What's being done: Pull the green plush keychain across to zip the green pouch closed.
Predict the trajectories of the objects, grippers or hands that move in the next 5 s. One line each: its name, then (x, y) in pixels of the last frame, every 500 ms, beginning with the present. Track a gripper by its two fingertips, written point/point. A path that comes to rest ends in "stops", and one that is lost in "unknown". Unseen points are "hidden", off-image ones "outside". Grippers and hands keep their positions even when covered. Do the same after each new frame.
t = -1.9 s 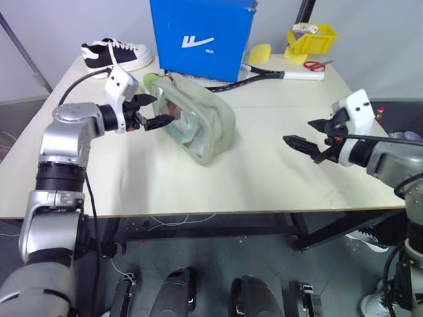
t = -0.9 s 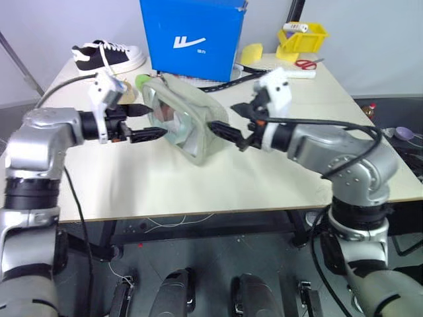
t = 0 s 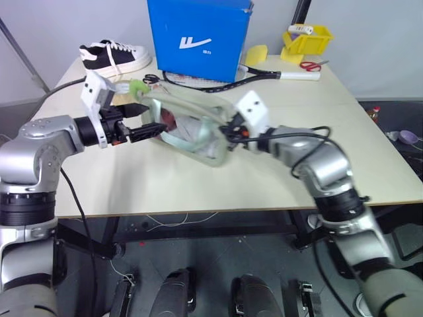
green zip pouch: (190, 125) (221, 129) (227, 129) (227, 130) (210, 135) (206, 137) (208, 135) stops
green plush keychain: (139, 89) (169, 113) (174, 118) (174, 121) (155, 132) (151, 134) (155, 118) (185, 94) (217, 112) (222, 130) (222, 131)
left gripper: (149, 108)/(167, 127) (155, 113)/(172, 131) (143, 103)/(160, 116) (150, 106)/(166, 120) (148, 109)/(164, 123) (143, 115)/(159, 130) (148, 114)/(154, 121) (175, 91)/(178, 98) (181, 95)/(192, 117) (166, 122)/(176, 138) (174, 129)/(176, 131)
right gripper: (224, 124)/(219, 128) (264, 118)/(256, 132) (276, 99)/(258, 127) (247, 110)/(236, 129) (233, 121)/(226, 133) (230, 123)/(223, 131) (228, 124)/(224, 128) (226, 125)/(223, 127) (225, 124)/(223, 126) (225, 124)/(223, 126) (230, 118)/(226, 124)

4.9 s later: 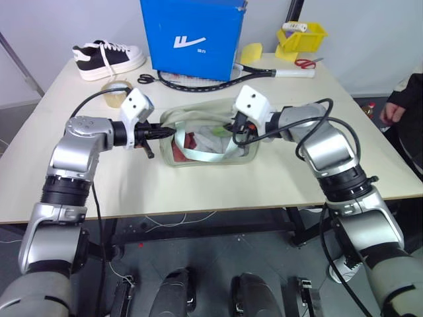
green plush keychain: (222, 131) (219, 130) (221, 131) (219, 131) (218, 132) (217, 133) (226, 122) (236, 109) (271, 101) (290, 104) (276, 131)
right gripper: (225, 124)/(223, 126) (249, 95)/(238, 117) (235, 108)/(233, 112) (231, 116)/(230, 122) (227, 123)/(227, 133) (223, 131)/(225, 142) (232, 120)/(232, 127) (240, 109)/(239, 112) (277, 102)/(275, 105) (297, 105)/(296, 108) (279, 134)/(277, 136)

